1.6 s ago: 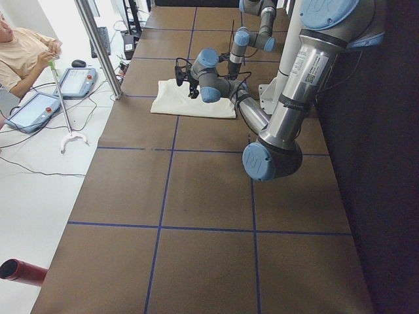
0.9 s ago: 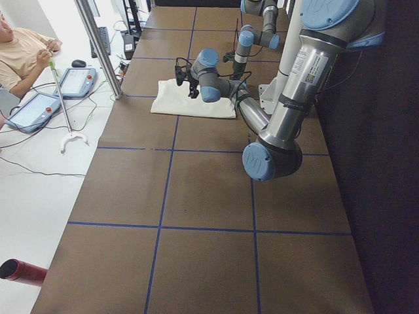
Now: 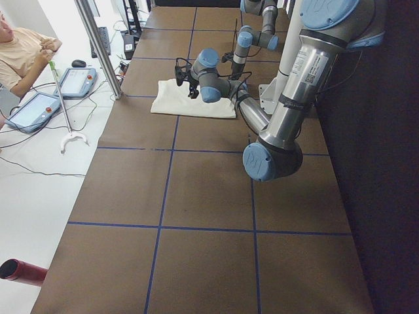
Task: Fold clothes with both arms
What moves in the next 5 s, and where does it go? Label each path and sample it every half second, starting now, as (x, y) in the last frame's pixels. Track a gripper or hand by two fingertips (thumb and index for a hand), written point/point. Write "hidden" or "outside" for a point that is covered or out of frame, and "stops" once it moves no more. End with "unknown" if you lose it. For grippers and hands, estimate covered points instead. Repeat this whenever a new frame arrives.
cream cloth garment: (194, 99) (194, 99) (195, 99) (195, 99) (197, 97) (199, 95) (199, 95) (200, 95) (201, 95) (203, 95) (210, 96)
human hand on the left: (48, 50)/(53, 52) (46, 51)/(51, 53) (44, 51)/(48, 53) (44, 51)/(49, 53) (45, 51)/(51, 52) (45, 51)/(52, 52) (42, 50)/(49, 52) stops
human hand on the right: (44, 45)/(42, 48) (43, 45)/(39, 46) (41, 45)/(36, 43) (41, 45)/(36, 41) (43, 45)/(38, 44) (45, 45)/(42, 48) (46, 47)/(44, 50) stops
robot's left gripper: (189, 96)/(186, 80) (189, 96)/(186, 79) (190, 96)/(187, 80) (190, 96)/(187, 80) (202, 98)/(197, 82) (227, 108)/(220, 95) (240, 113)/(234, 103) (243, 117)/(238, 107) (239, 112)/(239, 112) (247, 101)/(247, 101) (259, 93)/(259, 93)
robot's right gripper: (229, 89)/(234, 84) (230, 88)/(234, 85) (231, 88)/(233, 86) (231, 86)/(232, 86) (233, 80)/(233, 80) (235, 79)/(235, 78) (235, 79)/(235, 79) (235, 79)/(236, 79) (235, 79)/(235, 78) (237, 78)/(237, 77) (245, 71)/(245, 71)

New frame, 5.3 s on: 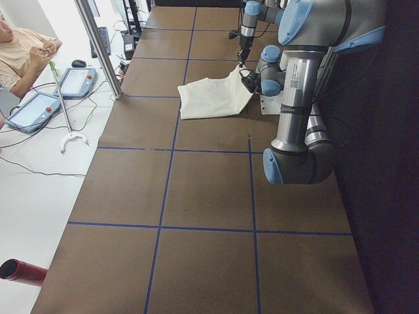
cream cloth garment: (215, 97) (210, 98) (204, 99) (199, 100) stops
human hand on the right: (46, 47)/(44, 51) (46, 47)/(43, 51) (45, 47)/(42, 51) (44, 47)/(41, 50) (45, 46)/(41, 49) (45, 45)/(42, 47) (47, 45)/(46, 49) (47, 45)/(45, 47) (46, 44)/(41, 43) (46, 45)/(42, 46) (46, 45)/(43, 47)
robot's left gripper: (254, 93)/(254, 93) (228, 87)/(228, 87) (206, 95)/(206, 95) (191, 105)/(191, 105) (187, 109)/(187, 108) (183, 110)/(180, 101) (185, 106)/(181, 91) (184, 104)/(180, 89) (184, 104)/(180, 89) (190, 102)/(186, 88) (193, 93)/(192, 89)
robot's right gripper: (240, 68)/(240, 68) (216, 67)/(217, 67) (199, 72)/(199, 72) (188, 81)/(188, 80) (184, 83)/(185, 82) (176, 78)/(182, 74) (187, 84)/(191, 81) (192, 89)/(192, 89) (178, 87)/(178, 87) (162, 71)/(162, 71) (166, 57)/(166, 57)

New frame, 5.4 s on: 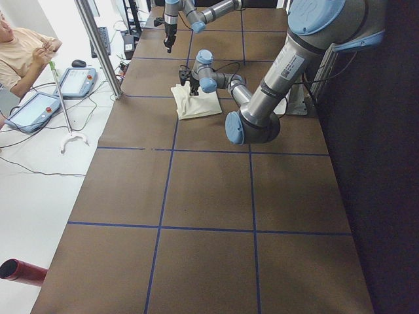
human hand on the left: (41, 48)/(47, 51) (41, 48)/(46, 51) (41, 48)/(46, 51) (43, 50)/(48, 53) (46, 52)/(51, 55) (47, 54)/(52, 57) stops
human hand on the right: (46, 44)/(43, 46) (46, 44)/(43, 45) (46, 43)/(43, 45) (44, 41)/(40, 40) (41, 37)/(37, 33) (42, 36)/(38, 30) (47, 38)/(45, 33) (52, 41)/(52, 37) (55, 46)/(60, 47) stops
robot's left gripper: (191, 95)/(191, 95) (188, 99)/(188, 99) (169, 102)/(169, 102) (166, 103)/(166, 103) (159, 124)/(159, 123) (152, 167)/(152, 166) (160, 206)/(164, 195) (177, 243)/(183, 219) (180, 246)/(185, 221) (182, 231)/(185, 207) (188, 230)/(191, 205)
robot's right gripper: (169, 53)/(169, 53) (169, 53)/(169, 53) (169, 53)/(169, 53) (170, 50)/(170, 50) (172, 30)/(172, 30) (186, 11)/(186, 11) (199, 7)/(199, 4) (204, 6)/(205, 0) stops

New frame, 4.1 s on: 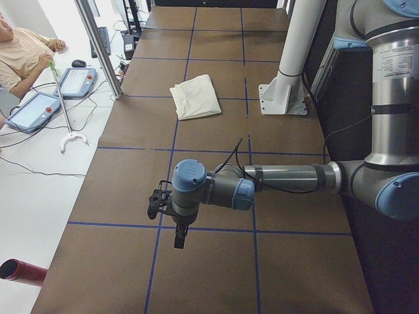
human hand on the right: (56, 47)/(62, 50) (56, 47)/(62, 49) (55, 47)/(62, 48) (55, 45)/(61, 46) (53, 39)/(56, 34) (53, 39)/(56, 34) (53, 39)/(55, 34) (52, 40)/(54, 34) stops
robot's left gripper: (180, 242)/(184, 217) (183, 229)/(187, 205) (189, 229)/(193, 205) (201, 233)/(203, 209) (202, 237)/(204, 213) (205, 233)/(208, 210) (208, 234)/(210, 211) (207, 234)/(210, 210) (204, 229)/(207, 205) (200, 229)/(204, 204) (199, 226)/(203, 202)

